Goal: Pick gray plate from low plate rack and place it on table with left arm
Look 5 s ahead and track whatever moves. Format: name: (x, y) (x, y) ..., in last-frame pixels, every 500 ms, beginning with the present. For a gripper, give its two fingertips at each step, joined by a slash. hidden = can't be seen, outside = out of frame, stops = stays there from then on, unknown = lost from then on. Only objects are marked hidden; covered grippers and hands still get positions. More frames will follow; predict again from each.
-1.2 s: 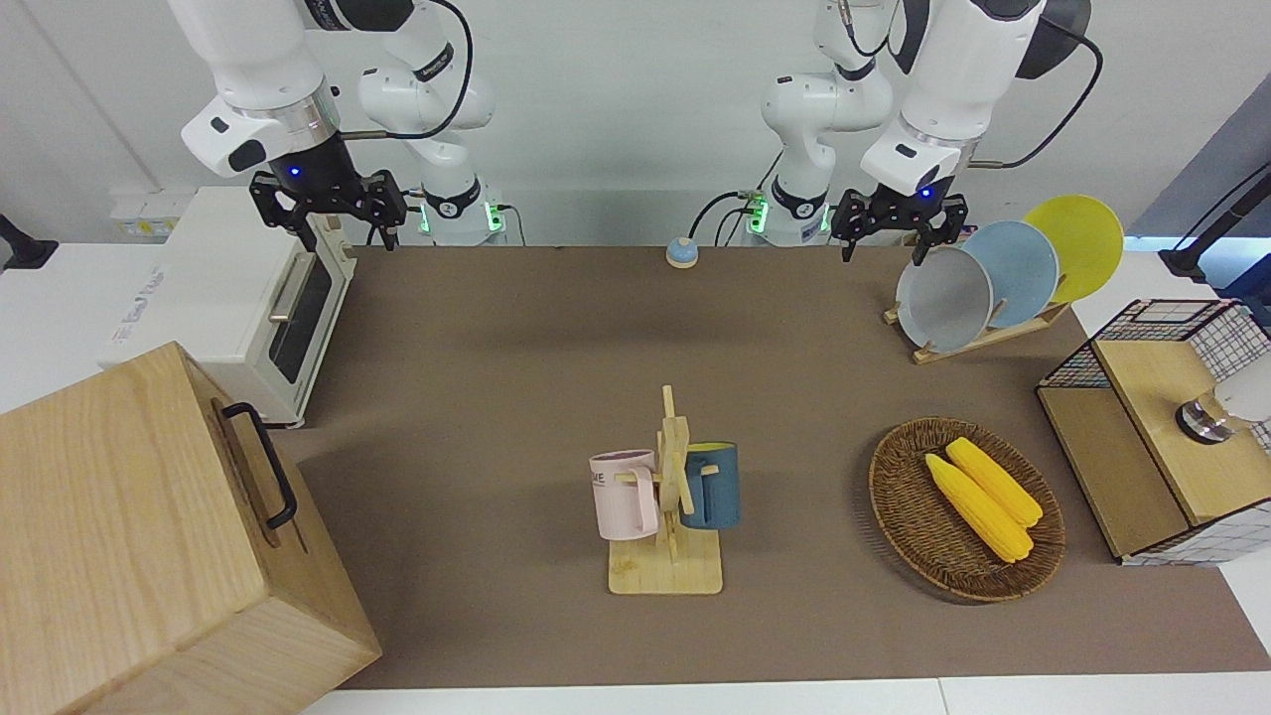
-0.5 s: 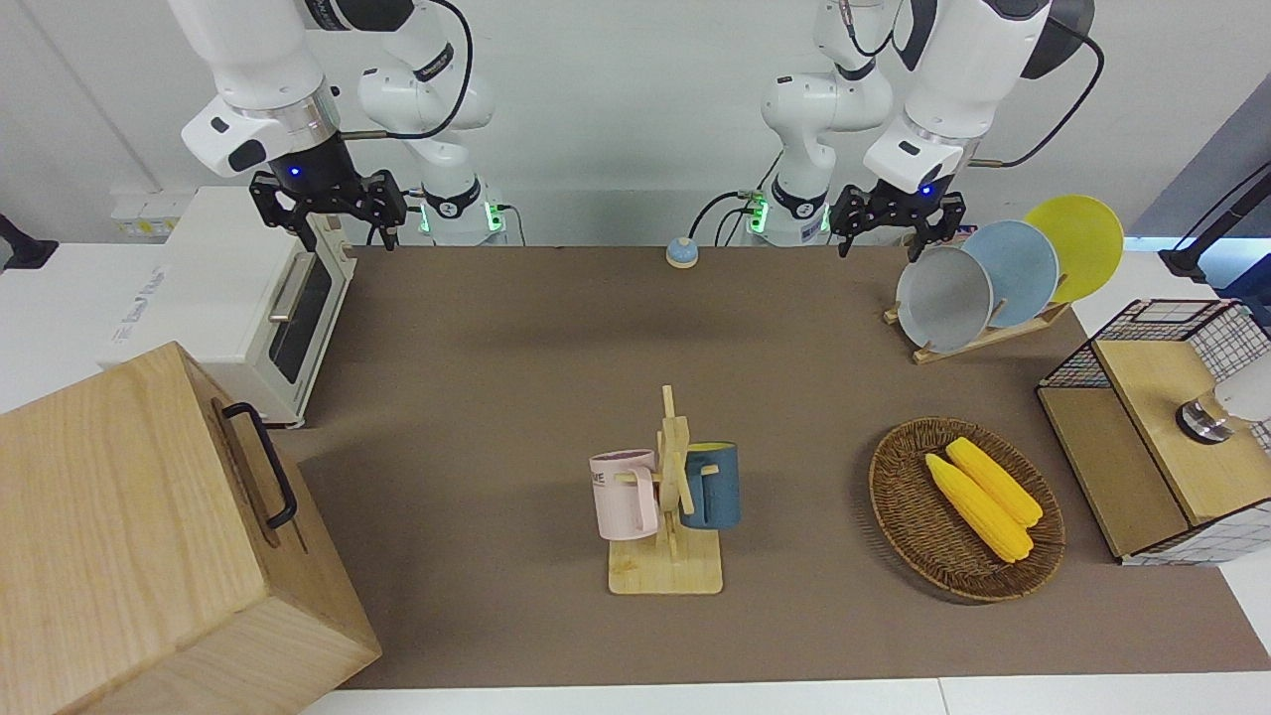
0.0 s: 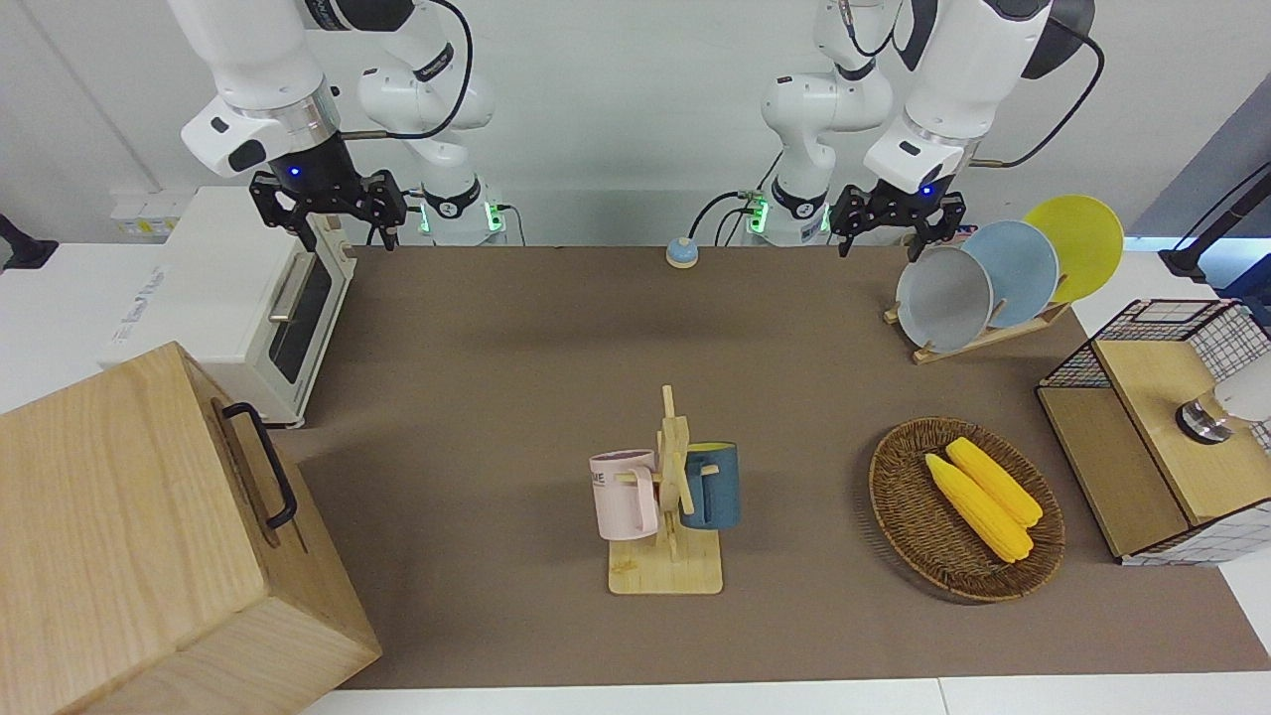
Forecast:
gray plate: (943, 298) (943, 298) (943, 298) (943, 298) (943, 298) (943, 298) (943, 298) (943, 297) (944, 292) (950, 266) (956, 239)
robot's left gripper: (846, 254)/(910, 257) (878, 252)/(943, 256) (967, 241)/(1031, 247) (991, 239)/(1052, 244) (979, 262)/(1037, 266) (963, 283)/(1018, 287) (950, 285)/(1003, 288) (957, 288)/(987, 290) (969, 289)/(976, 289) (973, 278)/(979, 279) (991, 239)/(997, 239)

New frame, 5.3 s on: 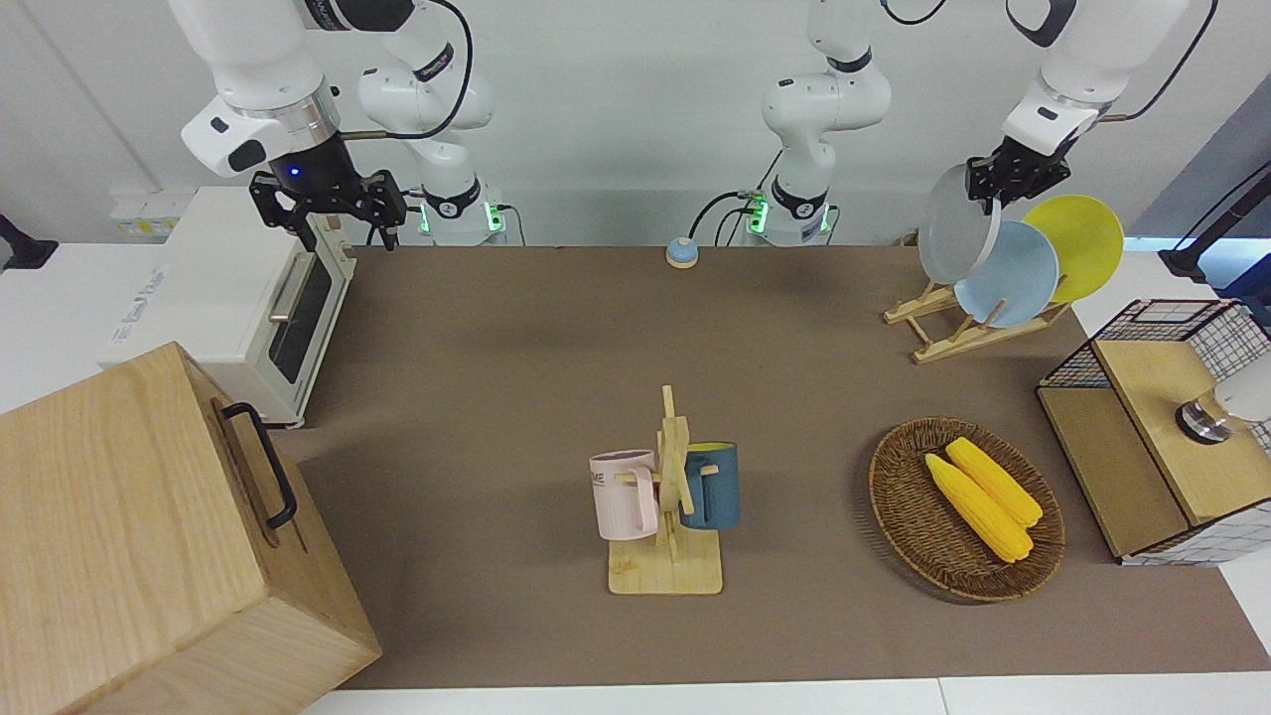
gray plate: (959, 224) (920, 212) (882, 216) (849, 243) (828, 271) (823, 290) (825, 299) (828, 309) stops
robot's left gripper: (986, 214)/(992, 214) (952, 195)/(958, 195) (904, 204)/(909, 205) (868, 244)/(872, 246) (857, 274)/(860, 277) (855, 298)/(857, 301) (853, 301)/(856, 304) (855, 288)/(878, 315) (855, 279)/(887, 305) (882, 241)/(930, 257) (912, 212)/(974, 217)

